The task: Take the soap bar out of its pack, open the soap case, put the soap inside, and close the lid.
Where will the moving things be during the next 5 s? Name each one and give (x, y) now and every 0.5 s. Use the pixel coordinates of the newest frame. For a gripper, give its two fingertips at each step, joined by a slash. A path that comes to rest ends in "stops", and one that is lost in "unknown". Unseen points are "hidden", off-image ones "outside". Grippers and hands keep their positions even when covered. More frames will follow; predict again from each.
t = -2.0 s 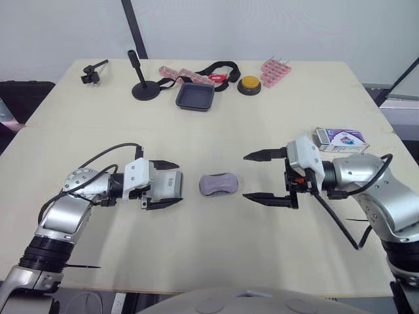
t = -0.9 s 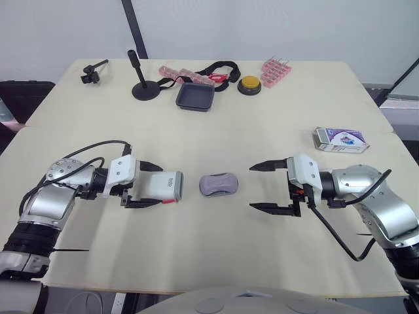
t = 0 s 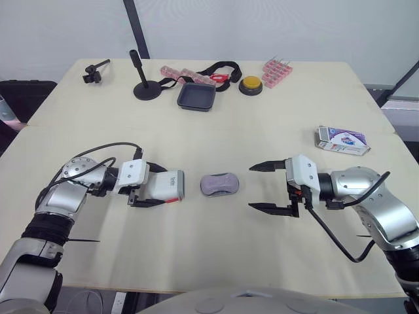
purple soap bar: (219, 184) (219, 184) (219, 184) (219, 184) (219, 184) (218, 185) (218, 187) (217, 186) (242, 184) (247, 184) (242, 183)
white soap case body with grey rim: (166, 186) (171, 186) (175, 186) (172, 187) (171, 189) (170, 189) (171, 189) (172, 188) (176, 184) (199, 185) (211, 186)
left gripper: (168, 171)/(166, 201) (173, 171)/(171, 201) (175, 172)/(173, 202) (172, 173)/(171, 204) (170, 174)/(170, 205) (170, 174)/(170, 206) (170, 174)/(171, 205) (171, 173)/(172, 205) (176, 170)/(177, 200) (200, 171)/(199, 200) (213, 172)/(211, 201)
right gripper: (249, 169)/(248, 204) (248, 164)/(246, 197) (245, 162)/(243, 193) (235, 167)/(237, 199) (224, 169)/(228, 200) (219, 170)/(223, 198) (220, 174)/(223, 199) (220, 175)/(222, 196) (245, 174)/(247, 196) (251, 173)/(253, 196) (248, 172)/(251, 194)

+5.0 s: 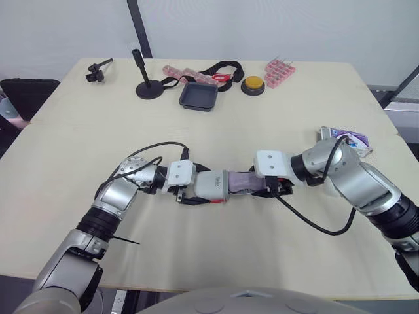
purple soap bar: (242, 183) (236, 181) (234, 180) (233, 180) (229, 180) (225, 179) (221, 179) (218, 178) (214, 177) stops
white soap case body with grey rim: (211, 186) (218, 183) (220, 182) (221, 181) (221, 181) (221, 181) (218, 180) (214, 179) (210, 178) stops
left gripper: (213, 172)/(211, 201) (219, 168)/(218, 197) (221, 167)/(220, 196) (221, 167)/(221, 196) (221, 167)/(221, 196) (221, 167)/(221, 196) (218, 166)/(218, 195) (214, 165)/(214, 194) (210, 164)/(211, 193) stops
right gripper: (248, 172)/(251, 194) (242, 171)/(245, 193) (247, 161)/(250, 187) (255, 150)/(258, 179) (250, 165)/(251, 181) (245, 181)/(245, 183) (250, 172)/(248, 180) (255, 163)/(251, 176) (260, 154)/(253, 173) (237, 166)/(235, 177) (213, 177)/(217, 181)

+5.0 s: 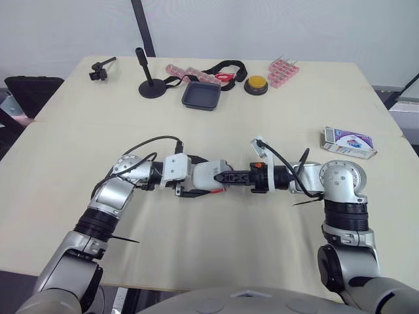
purple soap bar: (213, 175) (217, 173) (216, 174) (238, 160) (249, 160) (246, 164) (242, 166) stops
white soap case body with grey rim: (209, 175) (213, 175) (212, 175) (234, 162) (246, 163) (244, 167) (241, 169) stops
left gripper: (210, 162)/(211, 192) (213, 160)/(215, 190) (212, 161)/(215, 197) (198, 160)/(200, 191) (207, 153)/(211, 182) (226, 151)/(232, 181) (234, 155)/(239, 184) (236, 157)/(240, 182) (236, 158)/(241, 180) stops
right gripper: (213, 177)/(217, 181) (209, 175)/(214, 179) (209, 176)/(214, 180) (231, 164)/(235, 168) (241, 161)/(243, 173) (241, 161)/(242, 177) (239, 163)/(242, 178) (238, 165)/(241, 180) (238, 164)/(240, 179) (237, 164)/(240, 179) (239, 161)/(242, 180)

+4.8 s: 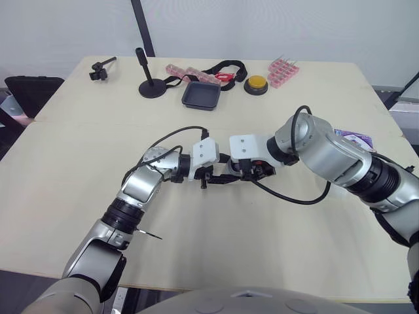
purple soap bar: (240, 167) (239, 167) (232, 160) (243, 168) (245, 173) (245, 174) (245, 174) (244, 173) (255, 175) (259, 173) (259, 172)
white soap case body with grey rim: (240, 170) (239, 170) (232, 162) (243, 171) (245, 176) (245, 176) (245, 176) (244, 175) (255, 177) (258, 175) (259, 174)
white soap case lid: (336, 184) (336, 184) (336, 184) (339, 185) (339, 185) (340, 184) (325, 173) (286, 146) (269, 153) (265, 159) (264, 163)
left gripper: (237, 160)/(241, 178) (236, 158)/(238, 177) (227, 154)/(233, 169) (237, 161)/(244, 179) (238, 166)/(245, 185) (238, 167)/(244, 186) (238, 166)/(244, 185) (238, 165)/(244, 184) (247, 166)/(252, 186) (252, 163)/(257, 182) (253, 162)/(258, 181)
right gripper: (237, 164)/(240, 179) (243, 157)/(245, 181) (277, 147)/(276, 177) (324, 139)/(313, 167) (338, 143)/(329, 176) (336, 156)/(327, 184) (322, 158)/(317, 178) (285, 137)/(282, 159) (268, 141)/(270, 165) (265, 148)/(267, 170) (265, 152)/(266, 174)

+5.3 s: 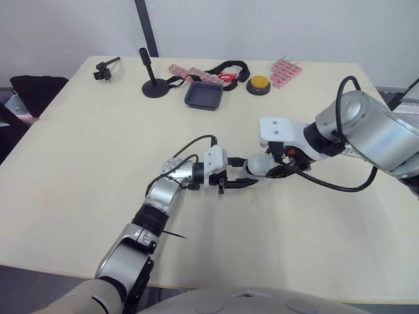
right gripper: (264, 154)/(265, 175) (262, 155)/(263, 175) (261, 154)/(261, 173) (266, 155)/(267, 175) (263, 155)/(264, 175) (264, 156)/(265, 176) (262, 156)/(264, 176) (263, 155)/(264, 176) (269, 154)/(271, 182) (284, 160)/(286, 182) (301, 167)/(301, 170)

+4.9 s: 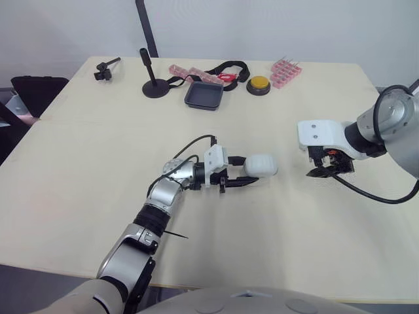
purple soap bar: (260, 171) (261, 171) (261, 171) (261, 171) (260, 171) (259, 171) (258, 171) (258, 171) (258, 170) (254, 169) (245, 165)
white soap case body with grey rim: (259, 173) (261, 173) (261, 173) (261, 173) (259, 173) (258, 173) (257, 173) (257, 173) (257, 172) (254, 171) (245, 167)
white soap case lid: (261, 165) (262, 166) (262, 166) (262, 166) (260, 166) (259, 166) (259, 165) (259, 165) (259, 164) (255, 162) (245, 158)
left gripper: (254, 161)/(259, 179) (255, 162)/(261, 179) (255, 162)/(261, 179) (255, 162)/(261, 179) (254, 161)/(259, 179) (253, 161)/(258, 179) (252, 161)/(257, 179) (252, 161)/(257, 179) (252, 161)/(257, 178) (248, 159)/(254, 177) (239, 156)/(245, 174)
right gripper: (306, 171)/(306, 175) (281, 147)/(282, 150) (264, 156)/(265, 159) (260, 159)/(261, 161) (261, 161)/(262, 164) (261, 161)/(262, 163) (261, 159)/(261, 162) (260, 157)/(260, 159) (257, 155)/(257, 158) (259, 155)/(259, 163) (276, 159)/(272, 183)

